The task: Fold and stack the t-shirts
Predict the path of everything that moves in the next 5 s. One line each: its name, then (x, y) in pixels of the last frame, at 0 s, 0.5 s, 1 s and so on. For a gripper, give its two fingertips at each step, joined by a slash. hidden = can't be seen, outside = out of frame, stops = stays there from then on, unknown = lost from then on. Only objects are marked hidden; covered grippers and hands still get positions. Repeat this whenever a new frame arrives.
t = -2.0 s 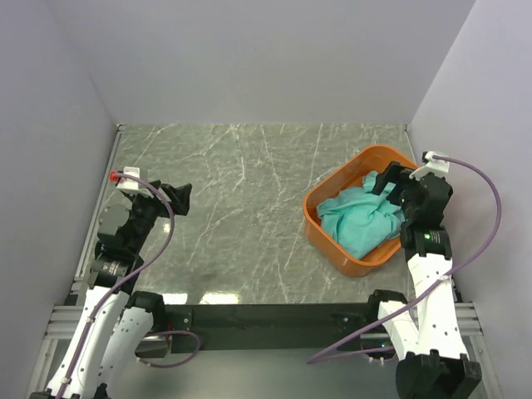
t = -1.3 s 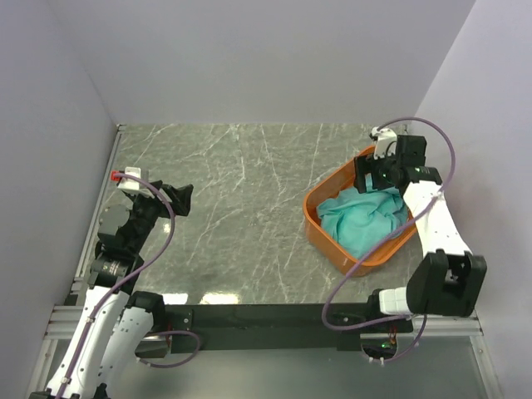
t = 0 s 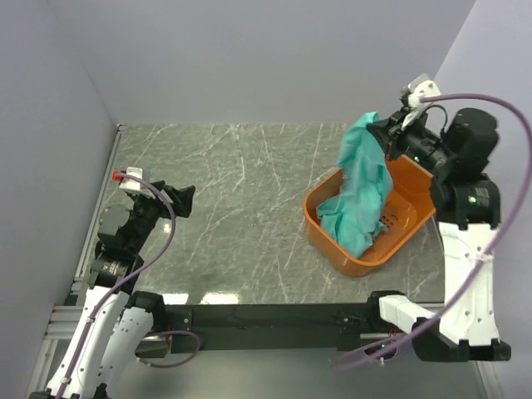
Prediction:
teal t-shirt: (357, 191) (335, 165) (333, 153) (341, 151) (308, 81) (264, 101) (263, 184) (251, 216) stops
robot's left gripper: (165, 182)/(194, 186) (192, 181)/(214, 197) (271, 170)/(282, 197) (344, 133)/(344, 133) (309, 35)/(309, 35) (271, 63)/(271, 63) (254, 157)/(263, 165) (215, 171)/(242, 186) (189, 195)/(219, 208) (179, 198)/(209, 208) (178, 197)/(208, 207)
robot's right gripper: (368, 123)/(368, 123) (359, 57)/(359, 57) (352, 40)/(352, 40) (351, 59)/(351, 59) (367, 121)/(396, 108) (343, 204)/(361, 194) (344, 205)/(362, 191) (344, 198)/(360, 185) (330, 184)/(349, 180) (328, 170)/(351, 176) (325, 166)/(347, 174)

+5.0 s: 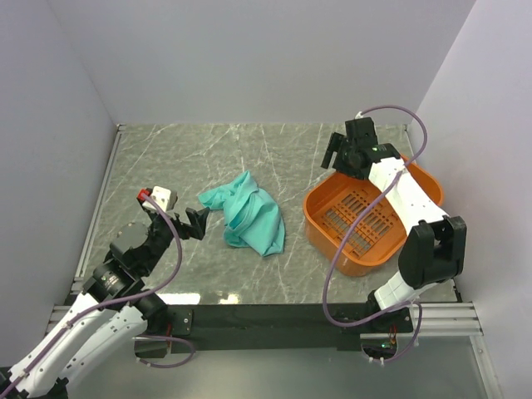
orange plastic basket: (372, 209) (372, 209) (372, 209) (372, 209) (372, 209) (372, 209) (380, 196) (390, 176) (395, 163) (399, 153) (401, 150)
robot's right gripper: (325, 166)/(347, 174) (323, 167)/(345, 174) (321, 172)/(343, 178) (322, 173)/(342, 178) (322, 174)/(342, 179) (323, 175)/(341, 179) (330, 176)/(338, 177) (341, 174)/(342, 174) (357, 158)/(359, 158) (358, 146)/(361, 145) (353, 117)/(377, 109)

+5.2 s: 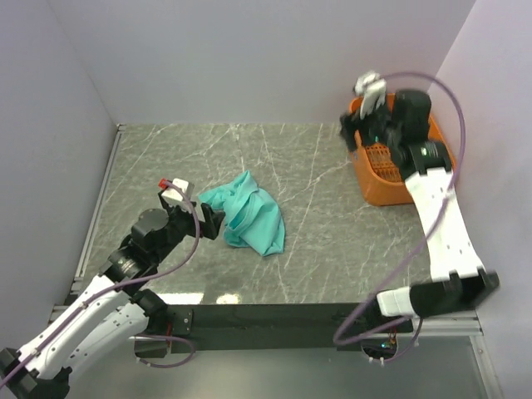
teal t-shirt: (248, 214) (248, 214) (248, 214) (249, 215) (248, 218) (244, 220) (246, 216) (259, 202) (266, 180) (267, 136) (262, 155)
robot's left gripper: (197, 203)/(224, 212) (226, 197)/(249, 200) (224, 220)/(244, 224) (232, 226)/(238, 227) (230, 225)/(230, 225) (227, 229)/(227, 229) (222, 230)/(222, 230) (205, 167)/(205, 167) (204, 155)/(204, 155) (212, 73)/(212, 73) (191, 176)/(191, 176)
robot's right gripper: (339, 133)/(360, 119) (308, 219)/(317, 198) (309, 219)/(317, 199) (303, 227)/(309, 210) (276, 256)/(280, 238) (271, 261)/(274, 244) (280, 241)/(280, 241) (316, 155)/(316, 155) (329, 141)/(329, 141) (333, 72)/(333, 72) (302, 210)/(302, 210)

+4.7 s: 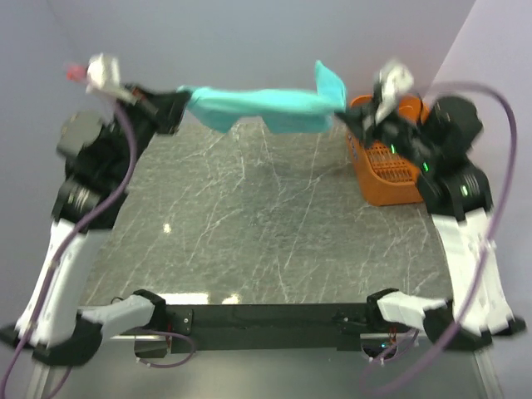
teal t-shirt: (268, 106) (259, 186) (254, 235) (254, 235) (253, 235) (249, 233) (245, 231) stops
robot's left gripper: (189, 91)/(189, 91) (193, 213)/(193, 213) (170, 215)/(189, 201) (190, 170)/(210, 163) (205, 166)/(220, 162) (213, 172)/(217, 172) (189, 163)/(189, 163) (177, 176)/(177, 176) stops
robot's right gripper: (335, 110)/(335, 110) (299, 234)/(303, 217) (306, 219)/(314, 202) (314, 212)/(324, 198) (316, 212)/(327, 200) (318, 212)/(328, 200) (319, 212)/(329, 201) (310, 192)/(320, 184) (313, 186)/(324, 179) (314, 185)/(325, 178) (320, 182)/(320, 182)

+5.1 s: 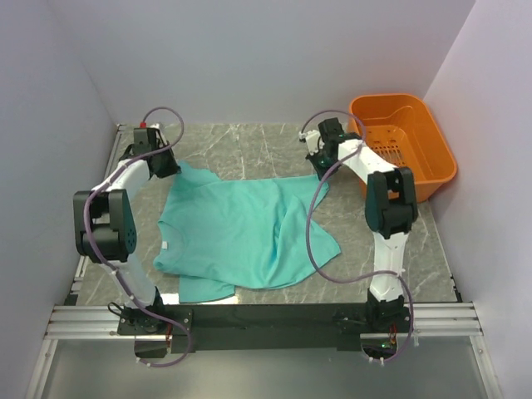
teal t-shirt: (241, 232) (237, 168) (243, 159) (250, 205) (251, 214) (252, 204) stops
robot's left gripper: (180, 170)/(180, 170) (150, 116)/(150, 116) (74, 86)/(74, 86) (131, 98)/(131, 98) (183, 145)/(183, 145) (188, 139)/(188, 139) (185, 141)/(185, 141) (172, 149)/(183, 141) (179, 144)/(187, 138) (185, 138)/(185, 138) (187, 130)/(187, 130)
robot's right gripper: (321, 179)/(321, 179) (345, 119)/(345, 119) (439, 124)/(439, 124) (365, 117)/(365, 117) (310, 145)/(310, 145) (307, 134)/(307, 134) stops

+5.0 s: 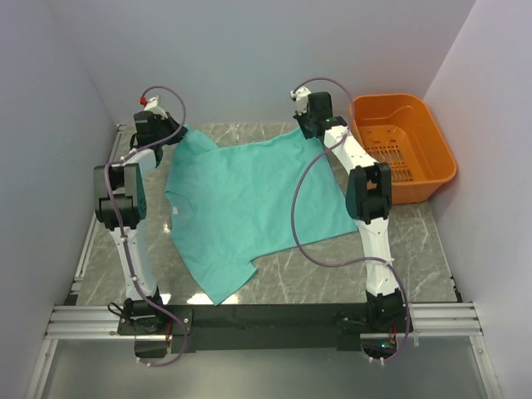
teal t-shirt: (252, 203) (252, 202) (253, 200) (253, 202) (253, 204) (254, 208) (254, 210) (254, 211) (254, 212) (254, 215) (254, 217)
robot's left gripper: (187, 130)/(187, 130) (190, 129)/(190, 129) (193, 128)/(193, 128) (196, 135)/(196, 135) (196, 140)/(196, 140) (196, 149)/(196, 149) (194, 152)/(194, 152) (195, 155)/(195, 155) (195, 160)/(195, 160) (198, 170)/(199, 171) (195, 169)/(206, 182)
robot's right gripper: (306, 130)/(306, 130) (308, 136)/(308, 136) (312, 128)/(312, 128) (312, 133)/(312, 133) (316, 144)/(316, 144) (322, 139)/(322, 139) (323, 146)/(323, 146) (324, 150)/(324, 150) (324, 150)/(324, 150) (323, 156)/(329, 151) (320, 153)/(329, 144)

